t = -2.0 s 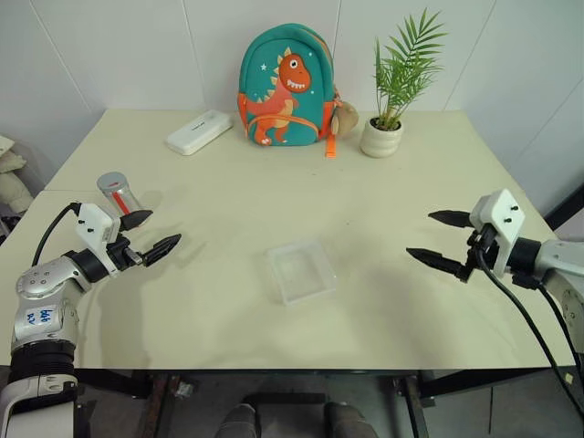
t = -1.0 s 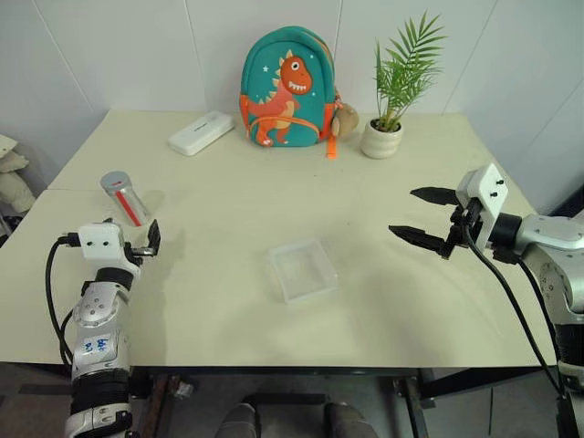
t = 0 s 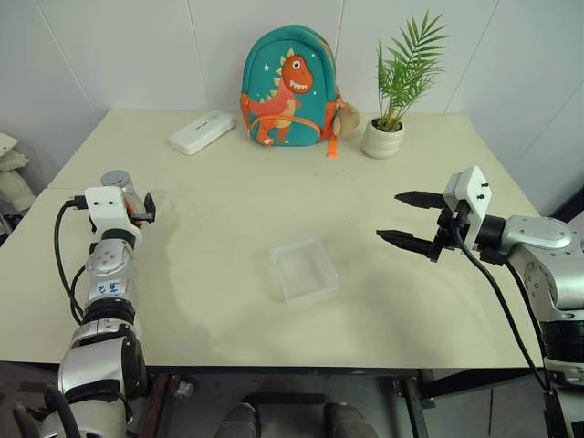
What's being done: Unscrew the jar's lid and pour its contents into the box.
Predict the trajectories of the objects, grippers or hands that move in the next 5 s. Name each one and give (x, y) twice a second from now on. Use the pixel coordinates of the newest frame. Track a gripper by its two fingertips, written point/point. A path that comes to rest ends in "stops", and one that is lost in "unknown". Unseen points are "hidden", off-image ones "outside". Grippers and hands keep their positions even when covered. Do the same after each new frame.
silver jar with red stripe: (125, 201) (123, 200) (121, 199) (141, 203) (193, 215) (241, 225) (266, 224) (284, 223) (288, 222) stops
gray lid with red arrow: (115, 181) (113, 180) (111, 178) (132, 182) (186, 191) (235, 202) (263, 199) (284, 198) (289, 196) stops
left gripper: (106, 193)/(149, 193) (107, 192)/(143, 193) (106, 193)/(132, 193) (128, 196)/(148, 199) (184, 203)/(197, 213) (235, 211)/(244, 227) (260, 207)/(267, 228) (279, 206)/(283, 228) (284, 203)/(287, 227) stops
right gripper: (394, 196)/(376, 232) (397, 194)/(378, 229) (400, 192)/(380, 226) (397, 187)/(374, 222) (386, 178)/(359, 215) (372, 170)/(340, 208) (318, 166)/(282, 202) (301, 168)/(263, 202) (301, 173)/(266, 201) (293, 183)/(268, 203) (292, 183)/(273, 210)

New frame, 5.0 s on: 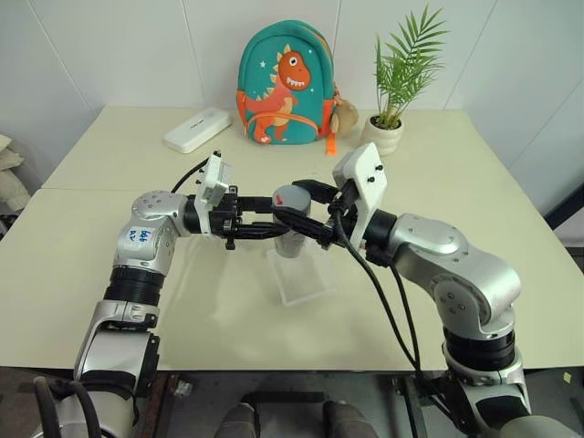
silver jar with red stripe: (290, 224) (298, 224) (306, 223) (304, 220) (297, 222) (300, 229) (297, 231) (293, 232) (287, 228) (292, 228) (297, 226)
gray lid with red arrow: (291, 199) (299, 197) (308, 197) (305, 195) (298, 196) (302, 203) (300, 204) (295, 205) (288, 202) (293, 202) (298, 199)
left gripper: (287, 205)/(289, 229) (294, 203)/(297, 227) (302, 202)/(304, 226) (298, 200)/(300, 224) (293, 202)/(294, 227) (296, 208)/(297, 235) (294, 210)/(294, 236) (289, 210)/(290, 236) (282, 207)/(285, 233) (287, 208)/(290, 233) (293, 206)/(295, 231)
right gripper: (292, 183)/(273, 210) (295, 180)/(281, 211) (303, 181)/(292, 211) (298, 177)/(286, 220) (283, 165)/(270, 217) (277, 159)/(263, 212) (287, 164)/(272, 216) (303, 167)/(289, 218) (329, 159)/(308, 206) (297, 153)/(275, 202) (275, 163)/(250, 203)

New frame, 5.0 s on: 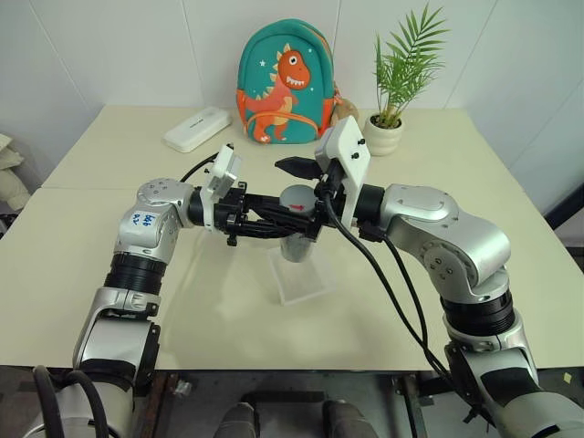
right gripper: (275, 163)/(250, 203) (287, 170)/(263, 211) (315, 173)/(292, 215) (339, 153)/(312, 193) (324, 144)/(297, 185) (283, 164)/(256, 203) (296, 162)/(269, 203) (311, 168)/(287, 209) (306, 164)/(281, 204) (296, 157)/(269, 196) (292, 154)/(266, 193)

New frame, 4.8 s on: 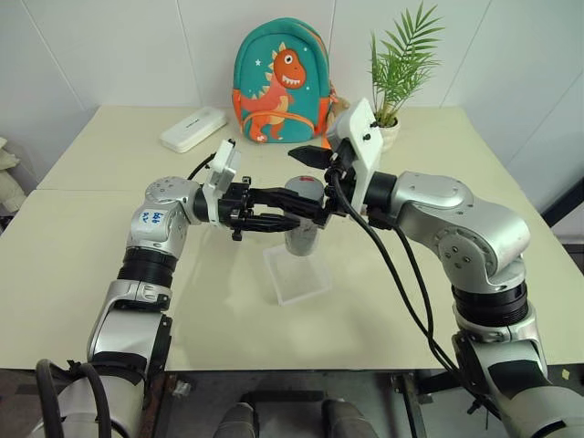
right gripper: (287, 152)/(261, 191) (300, 156)/(273, 196) (312, 161)/(286, 202) (324, 166)/(298, 207) (336, 172)/(310, 213) (325, 162)/(299, 205) (310, 162)/(286, 203) (306, 166)/(284, 203) (305, 169)/(286, 203) (306, 168)/(288, 200) (305, 173)/(289, 203)

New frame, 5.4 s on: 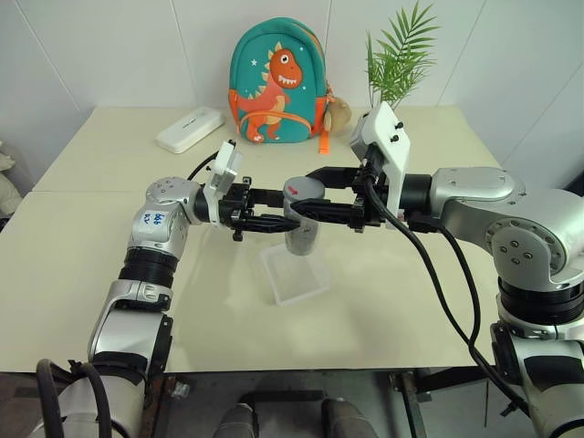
silver jar with red stripe: (303, 220) (303, 217) (302, 221) (295, 222) (260, 197) (258, 185) (267, 178) (275, 171) (305, 177) (319, 190) (317, 208)
gray lid with red arrow: (304, 190) (305, 187) (305, 174) (342, 157) (402, 228) (408, 258) (399, 273) (391, 287) stops
left gripper: (298, 200)/(301, 224) (298, 197)/(301, 221) (298, 204)/(300, 227) (292, 205)/(293, 228) (255, 182)/(260, 202) (253, 170)/(258, 192) (260, 163)/(267, 187) (268, 155)/(275, 183) (305, 172)/(310, 185) (320, 191)/(325, 196) (313, 214)/(318, 221)
right gripper: (304, 177)/(290, 205) (305, 174)/(291, 201) (305, 162)/(290, 188) (344, 149)/(327, 171) (403, 223)/(386, 236) (416, 240)/(400, 262) (417, 238)/(401, 273) (418, 235)/(402, 284) (414, 233)/(397, 279) (406, 228)/(388, 272) (396, 227)/(379, 271)

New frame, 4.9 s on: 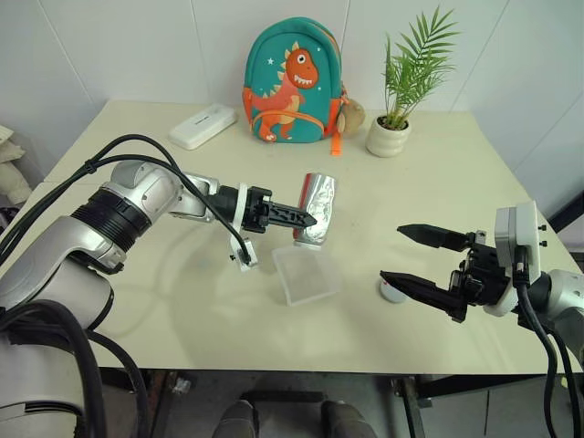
silver jar with red stripe: (315, 210) (325, 202) (294, 146) (263, 155) (245, 166) (284, 185) (320, 208) (306, 182) (272, 161) (245, 189) (242, 212)
small brown capsule: hidden hidden hidden hidden hidden hidden (305, 261) (295, 282) stops
left gripper: (312, 214)/(317, 222) (317, 210)/(322, 217) (292, 167)/(295, 140) (262, 158)/(263, 152) (238, 157)/(250, 173) (279, 182)/(287, 197) (315, 215)/(321, 221) (303, 194)/(307, 188) (266, 170)/(276, 158) (232, 180)/(252, 190) (230, 201)/(250, 213)
right gripper: (397, 229)/(380, 273) (392, 221)/(374, 265) (396, 227)/(381, 270) (405, 226)/(390, 270) (406, 227)/(394, 271) (406, 228)/(393, 272) (404, 227)/(389, 272) (399, 224)/(386, 269) stops

